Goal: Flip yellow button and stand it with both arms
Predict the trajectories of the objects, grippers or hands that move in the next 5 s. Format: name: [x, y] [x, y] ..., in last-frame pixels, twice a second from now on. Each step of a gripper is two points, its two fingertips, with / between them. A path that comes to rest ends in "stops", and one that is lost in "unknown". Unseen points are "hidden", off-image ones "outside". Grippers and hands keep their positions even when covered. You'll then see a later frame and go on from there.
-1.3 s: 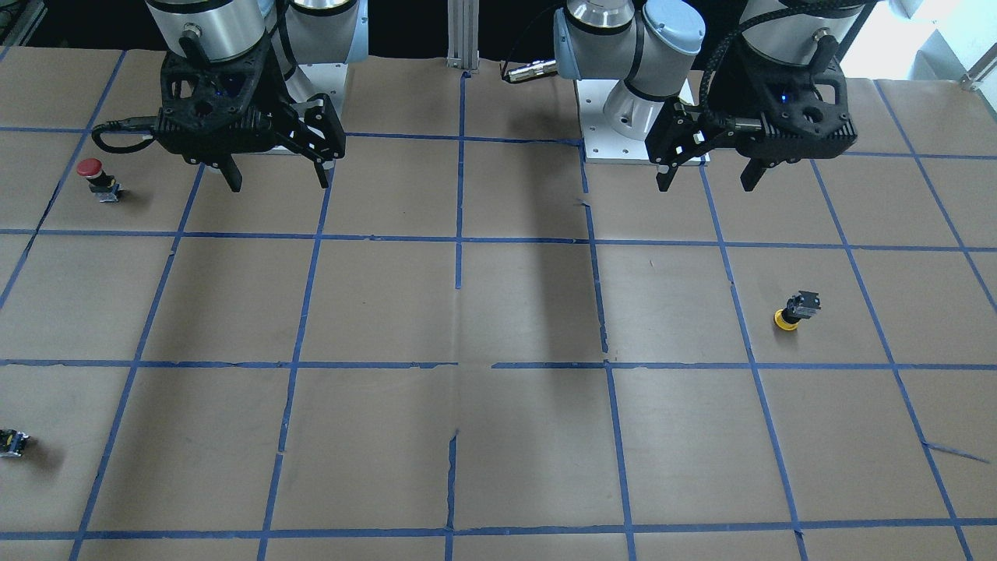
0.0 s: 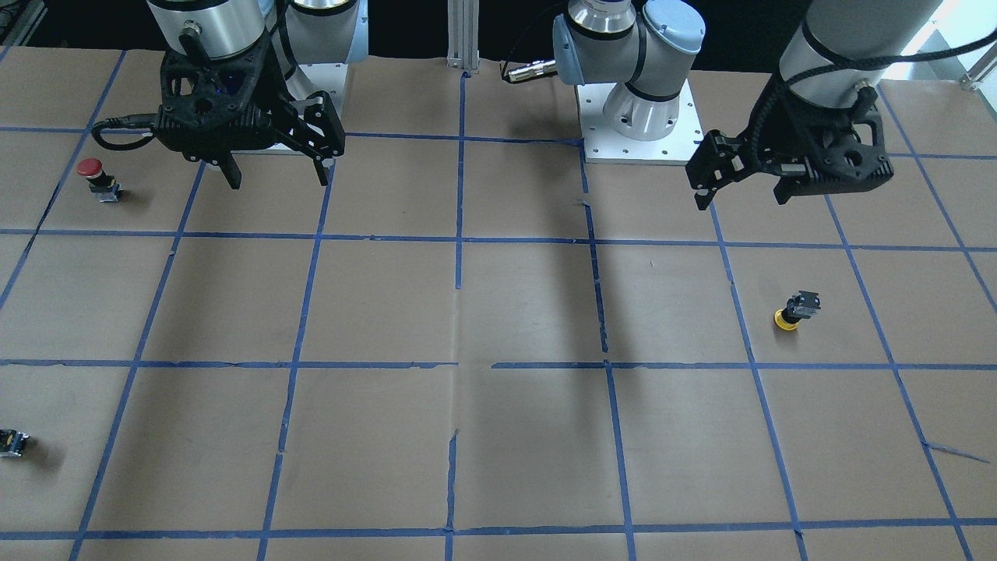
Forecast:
yellow push button: [798, 310] [798, 310] [798, 310] [798, 310] [798, 310] [798, 312] [798, 314] [772, 312] [693, 304] [596, 236] [498, 162]
robot's left gripper: [790, 212]/[720, 217] [840, 282]/[778, 281] [845, 309]/[791, 305] [832, 315]/[781, 308] [825, 315]/[774, 307] [822, 315]/[779, 308] [812, 316]/[790, 312] [785, 315]/[765, 309] [682, 302]/[665, 290] [572, 236]/[559, 214] [496, 167]/[490, 137]
robot's right gripper: [323, 181]/[243, 184] [324, 183]/[244, 186] [325, 183]/[245, 187] [324, 184]/[244, 187] [324, 183]/[244, 186] [324, 183]/[244, 186] [324, 183]/[244, 186] [324, 183]/[244, 187] [324, 183]/[244, 186] [316, 184]/[235, 186] [253, 190]/[185, 192]

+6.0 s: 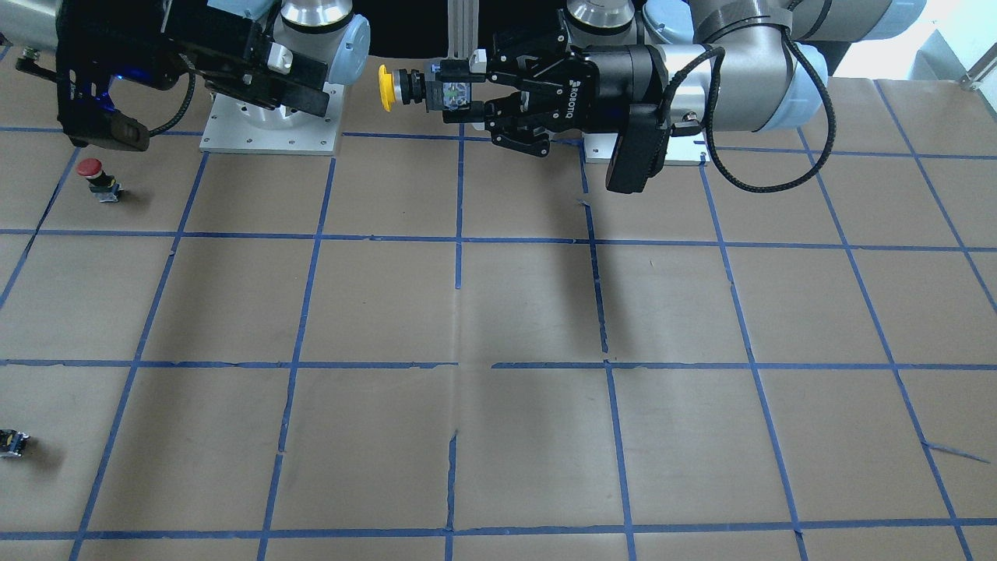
yellow push button: [425, 87] [421, 73] [416, 63] [411, 62] [405, 66] [377, 87] [294, 152] [230, 191] [166, 229] [117, 256] [92, 267]
robot's left gripper: [441, 109]/[439, 74] [436, 94]/[436, 57] [428, 85]/[427, 48] [427, 83]/[426, 46] [436, 95]/[435, 24] [451, 116]/[445, 41] [490, 158]/[478, 89] [528, 203]/[499, 148] [619, 253]/[565, 222] [688, 280]/[621, 266] [740, 238]/[664, 230]
robot's right gripper: [328, 82]/[330, 106] [368, 92]/[366, 96] [382, 70]/[382, 78] [392, 73]/[392, 79] [391, 73]/[391, 79] [369, 97]/[364, 104] [289, 153]/[272, 163] [240, 199]/[217, 214] [168, 235]/[146, 255] [88, 258]/[71, 279] [60, 264]/[55, 284]

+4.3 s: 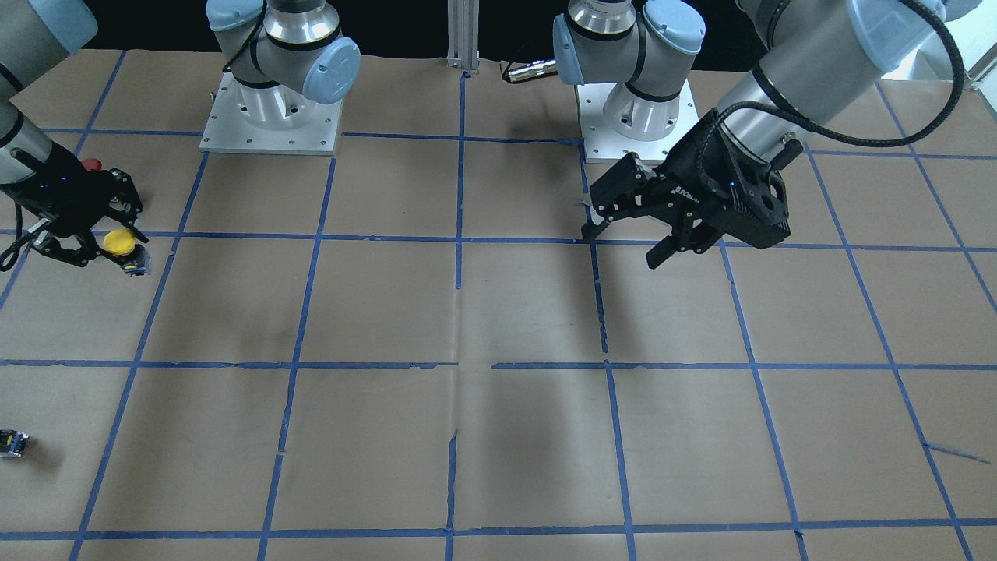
yellow push button: [126, 252] [101, 263] [76, 274] [61, 282] [56, 286] stops
robot's left gripper: [667, 273]/[605, 255] [722, 260]/[649, 249] [740, 223]/[662, 214] [732, 217]/[655, 205] [733, 210]/[656, 198] [738, 195]/[661, 184] [736, 175]/[660, 165] stops
robot's right gripper: [117, 250]/[97, 270] [60, 263]/[49, 285] [70, 260]/[73, 278] [49, 260]/[55, 278] [53, 267]/[60, 286] [33, 260]/[41, 303] [27, 231]/[18, 291] [121, 210]/[80, 281] [263, 192]/[201, 249] [323, 174]/[244, 195] [309, 171]/[226, 172]

